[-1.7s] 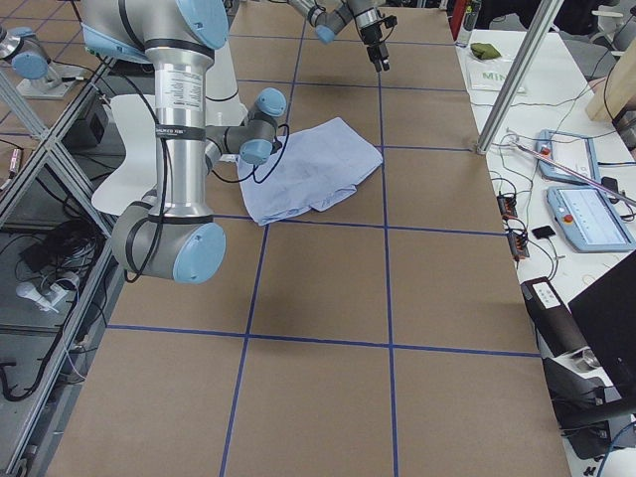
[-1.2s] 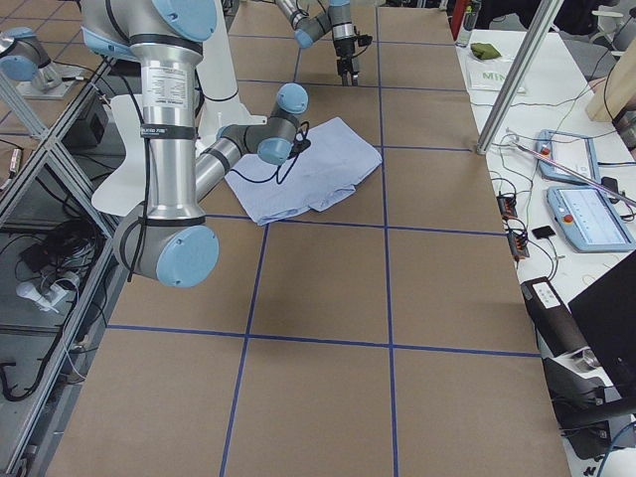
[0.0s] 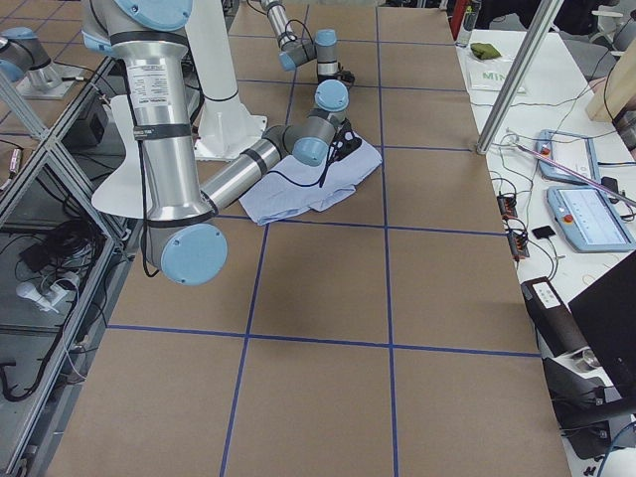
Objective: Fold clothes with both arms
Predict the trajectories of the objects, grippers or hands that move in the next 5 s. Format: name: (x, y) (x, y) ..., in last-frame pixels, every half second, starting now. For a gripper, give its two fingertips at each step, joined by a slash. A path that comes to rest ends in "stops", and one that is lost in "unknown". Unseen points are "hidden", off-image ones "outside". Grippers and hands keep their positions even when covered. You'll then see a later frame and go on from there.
light blue shirt: (304, 169) (306, 168) (317, 161) (336, 153) (356, 146) stops
robot's left gripper: (328, 120)/(333, 123) (334, 121)/(334, 121) (352, 113)/(352, 113) (390, 110)/(390, 110) (415, 110)/(416, 110) (408, 98)/(415, 101) (403, 92)/(410, 95) stops
robot's right gripper: (339, 140)/(318, 155) (339, 141)/(318, 156) (339, 142)/(317, 157) (339, 142)/(318, 157) (340, 137)/(319, 153) (333, 138)/(315, 154) (318, 138)/(300, 153) (310, 146)/(291, 158) (307, 150)/(288, 162) (304, 152)/(286, 163) (301, 154)/(283, 165)

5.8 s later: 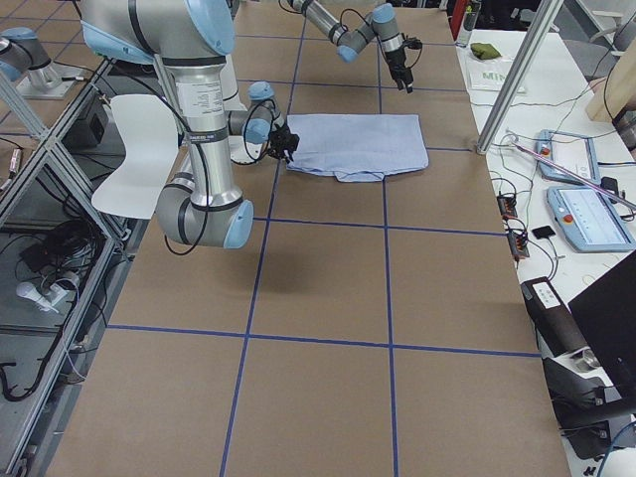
robot's left gripper: (402, 91)/(410, 93) (398, 88)/(406, 90) (361, 87)/(371, 86) (319, 102)/(329, 102) (298, 113)/(307, 114) (291, 116)/(298, 118) (289, 119)/(292, 119) (289, 119)/(290, 119) (288, 109)/(288, 109) (293, 84)/(293, 83) (334, 76)/(334, 76)
robot's right gripper: (293, 160)/(287, 163) (291, 157)/(290, 157) (290, 153)/(290, 154) (289, 152)/(288, 152) (288, 152)/(288, 152) (288, 152)/(288, 152) (288, 152)/(288, 152) (288, 152)/(288, 152) (282, 148)/(282, 149) (286, 131)/(285, 131) (322, 128)/(322, 128)

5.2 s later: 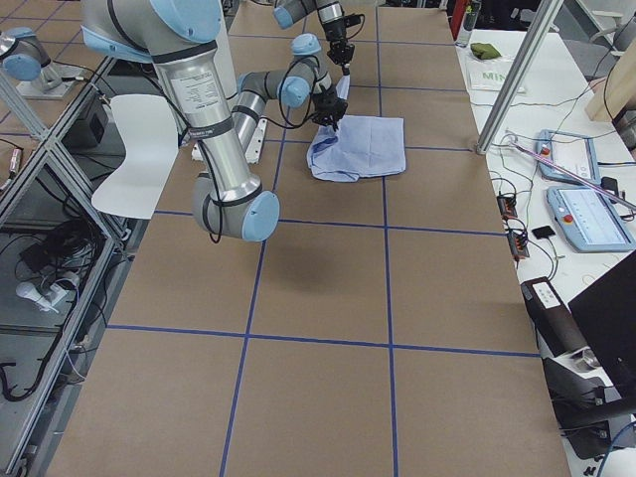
light blue shirt: (357, 145) (361, 146) (366, 146) (373, 147) (381, 148) (386, 148) stops
robot's left gripper: (347, 76)/(347, 76) (370, 85)/(370, 85) (388, 99)/(388, 99) (398, 110)/(399, 110) (408, 112)/(408, 112) (415, 109)/(421, 109) (416, 99)/(428, 100) (410, 79)/(416, 83) (404, 42)/(402, 49) (402, 1)/(396, 10) outside
robot's right gripper: (335, 130)/(335, 131) (358, 134)/(358, 134) (378, 142)/(377, 143) (394, 147)/(394, 147) (402, 154)/(402, 154) (415, 156)/(410, 159) (430, 154)/(412, 166) (432, 173)/(419, 190) (431, 208)/(426, 233) (408, 269)/(412, 300) (374, 283)/(376, 317)

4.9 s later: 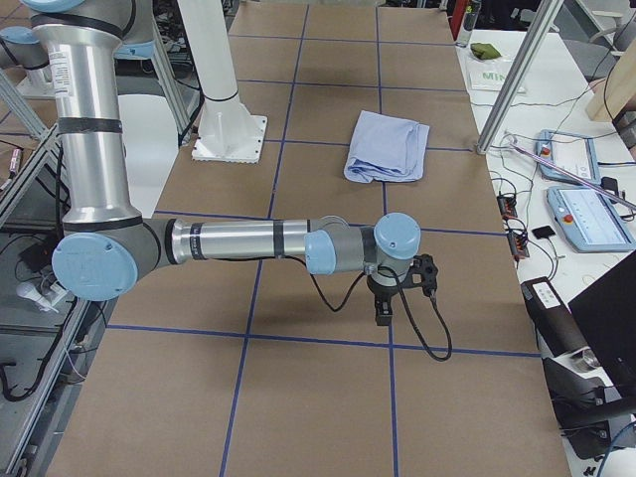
robot's right gripper: (377, 285)/(380, 319) (373, 282)/(375, 316) (373, 285)/(375, 318) (368, 283)/(368, 317) (360, 284)/(359, 317) (359, 281)/(358, 314) (355, 289)/(353, 322) (354, 289)/(353, 323) (352, 292)/(350, 325) (355, 290)/(354, 323) (355, 291)/(357, 325)

